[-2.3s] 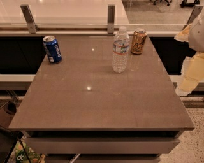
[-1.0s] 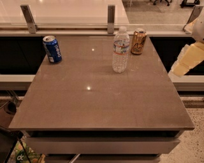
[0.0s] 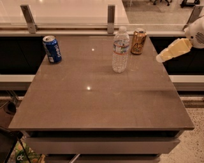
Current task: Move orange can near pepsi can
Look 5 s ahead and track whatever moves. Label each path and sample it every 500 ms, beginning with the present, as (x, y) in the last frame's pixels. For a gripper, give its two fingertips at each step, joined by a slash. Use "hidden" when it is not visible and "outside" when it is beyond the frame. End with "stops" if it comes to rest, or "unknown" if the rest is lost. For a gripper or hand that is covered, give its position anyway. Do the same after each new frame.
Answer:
robot gripper: (158, 59)/(160, 56) (151, 56)/(154, 52) (146, 53)/(149, 49) (143, 52)/(147, 47) (141, 48)/(144, 44) (137, 46)/(140, 41) (134, 45)/(138, 40) (131, 44)/(136, 39) (129, 42)/(134, 36) (128, 40)/(132, 34) (128, 38)/(131, 34)

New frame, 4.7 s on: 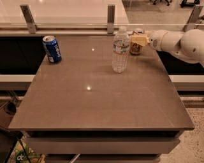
orange can: (137, 42) (137, 42) (136, 42) (137, 40) (140, 33) (144, 24) (149, 15) (143, 9) (131, 7) (116, 10) (103, 15)
robot gripper: (127, 39)/(132, 33) (128, 38)/(131, 34) (127, 38)/(130, 34) (130, 36)/(133, 32) (133, 29)/(136, 25) (137, 19)/(140, 15) (140, 10)/(143, 6) (133, 3)/(136, 1) (121, 1)/(124, 0) (106, 4)/(109, 1) (93, 9)/(97, 4)

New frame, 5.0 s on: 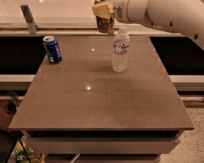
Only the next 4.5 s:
orange can: (103, 15) (95, 22) (89, 31) (85, 40) (81, 48) (78, 53) (75, 56) (74, 55) stops
robot gripper: (93, 9)/(97, 4) (84, 18)/(89, 12) (78, 27)/(83, 21) (74, 36)/(78, 30) (70, 45)/(74, 39) (67, 50)/(72, 44) (65, 53)/(69, 46) stops

